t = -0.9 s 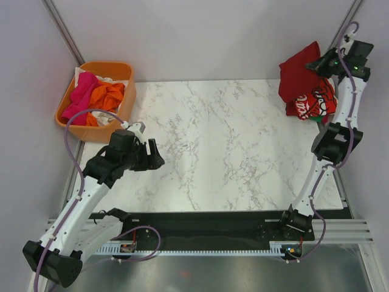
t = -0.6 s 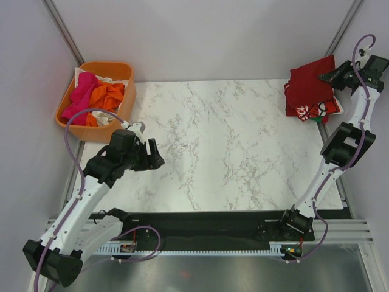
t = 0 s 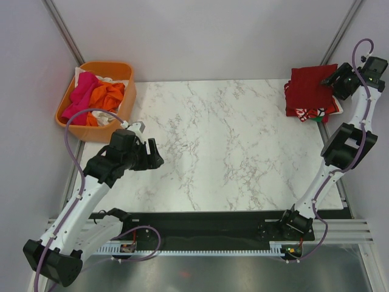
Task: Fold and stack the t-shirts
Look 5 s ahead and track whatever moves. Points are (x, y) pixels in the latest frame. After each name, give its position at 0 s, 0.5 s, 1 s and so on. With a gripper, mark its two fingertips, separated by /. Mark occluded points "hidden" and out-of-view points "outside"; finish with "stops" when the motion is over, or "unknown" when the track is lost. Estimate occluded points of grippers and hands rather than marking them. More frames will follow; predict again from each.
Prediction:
dark red folded t-shirt: (312, 87) (312, 88) (312, 88) (312, 88) (312, 88) (315, 91) (317, 94) (317, 92) hidden (317, 92) (317, 92)
robot's left gripper: (147, 162)/(163, 161) (147, 162)/(162, 161) (147, 161)/(162, 160) (145, 161)/(161, 160) (144, 161)/(160, 159) (144, 160)/(160, 159) (144, 161)/(160, 159) (143, 160)/(158, 158) (135, 158)/(154, 157) (127, 158)/(147, 156) (128, 157)/(148, 156)
robot's right gripper: (324, 83)/(333, 93) (356, 88)/(373, 103) outside (345, 46)/(354, 55) (312, 70)/(313, 74) (316, 85)/(320, 88) (331, 77)/(347, 84) (353, 31)/(379, 42) (214, 105)/(233, 100) (204, 166)/(223, 159) (247, 148)/(271, 149)

